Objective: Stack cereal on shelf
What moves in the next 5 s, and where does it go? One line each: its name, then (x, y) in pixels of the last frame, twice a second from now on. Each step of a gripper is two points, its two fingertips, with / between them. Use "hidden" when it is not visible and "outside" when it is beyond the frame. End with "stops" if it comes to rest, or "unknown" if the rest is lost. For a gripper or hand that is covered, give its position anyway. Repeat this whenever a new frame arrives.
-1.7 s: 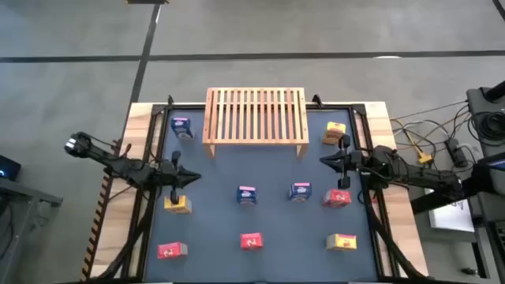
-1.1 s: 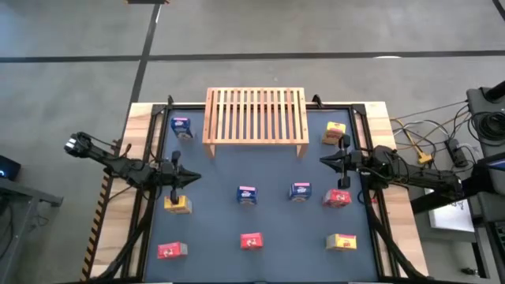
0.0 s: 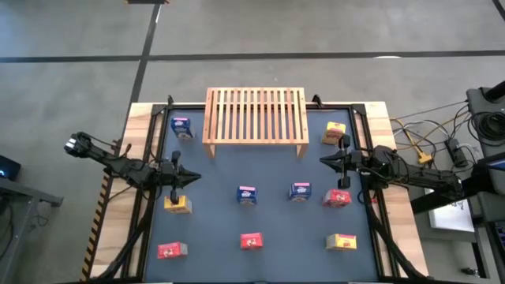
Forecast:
robot's left gripper: (201, 176)/(201, 176) (201, 176)/(201, 177) (201, 176)/(201, 176) (201, 176)/(201, 177) (201, 176)/(201, 176) (196, 166)/(196, 167) (186, 150)/(186, 150) (181, 150)/(181, 151) (184, 169)/(184, 171) (183, 177)/(187, 189) (177, 189)/(181, 203)

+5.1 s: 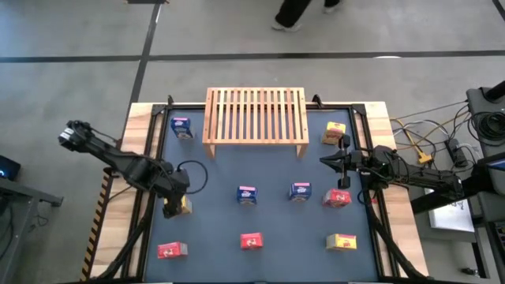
yellow cereal box: (178, 205) (178, 205) (178, 205) (179, 205) (184, 201) (192, 195) (197, 168) (200, 144) (208, 139) (223, 125) (225, 111)
robot's left gripper: (177, 190)/(180, 204) (172, 195)/(174, 210) (168, 193)/(171, 207) (171, 196)/(173, 208) (174, 201)/(175, 209) (184, 188)/(185, 197) (190, 163)/(193, 172) (189, 142)/(194, 151) (194, 132)/(199, 140) (214, 123)/(219, 132) (217, 102)/(220, 110)

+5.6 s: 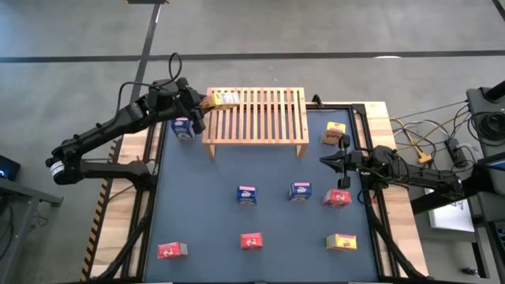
yellow cereal box: (220, 101) (214, 93) (223, 91) (222, 92) (219, 89) stops
robot's left gripper: (210, 98)/(214, 107) (204, 90)/(208, 98) (214, 86)/(216, 94) (213, 87)/(215, 95) (211, 79)/(213, 87) (213, 82)/(214, 90) (213, 82)/(214, 90) (212, 80)/(214, 92) (206, 74)/(209, 86) (205, 73)/(206, 85) (195, 76)/(199, 87)

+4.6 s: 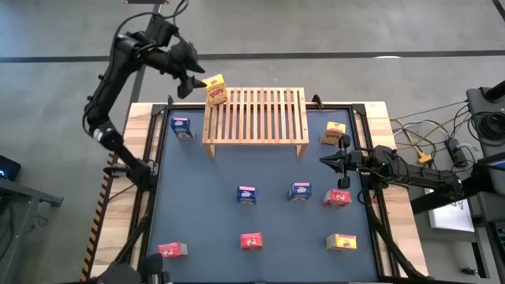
robot's left gripper: (204, 74)/(205, 86) (194, 78)/(199, 89) (197, 87)/(203, 96) (198, 86)/(205, 98) (200, 86)/(208, 99) (207, 87)/(215, 99) (209, 88)/(215, 100) (210, 90)/(214, 98) stops

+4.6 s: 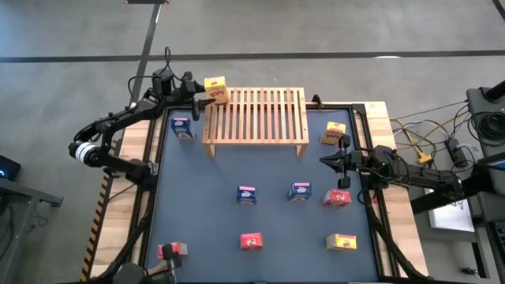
robot's left gripper: (213, 90)/(215, 99) (213, 89)/(215, 98) (213, 87)/(216, 99) (213, 88)/(216, 99) (215, 88)/(216, 97) (222, 88)/(222, 96) (223, 87)/(224, 95) (223, 89)/(223, 98) (221, 89)/(221, 99) (216, 90)/(216, 101) (214, 88)/(216, 98)

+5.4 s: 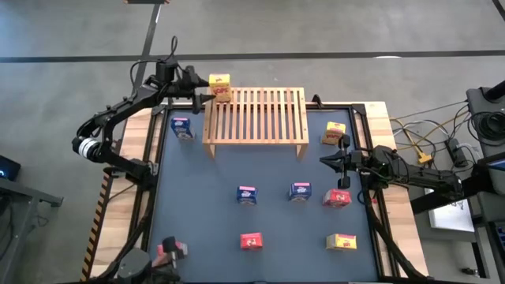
robot's left gripper: (213, 86)/(215, 96) (211, 85)/(214, 95) (203, 89)/(206, 99) (203, 108)/(205, 118) (208, 127)/(210, 139) (221, 136)/(222, 148) (224, 131)/(226, 143) stops
robot's right gripper: (319, 162)/(319, 161) (319, 162)/(319, 161) (319, 162)/(319, 161) (319, 162)/(319, 161) (319, 162)/(319, 161) (319, 162)/(319, 161) (320, 160)/(320, 160) (332, 137)/(332, 136) (354, 124)/(354, 124) (336, 132)/(336, 132) (339, 122)/(339, 122)

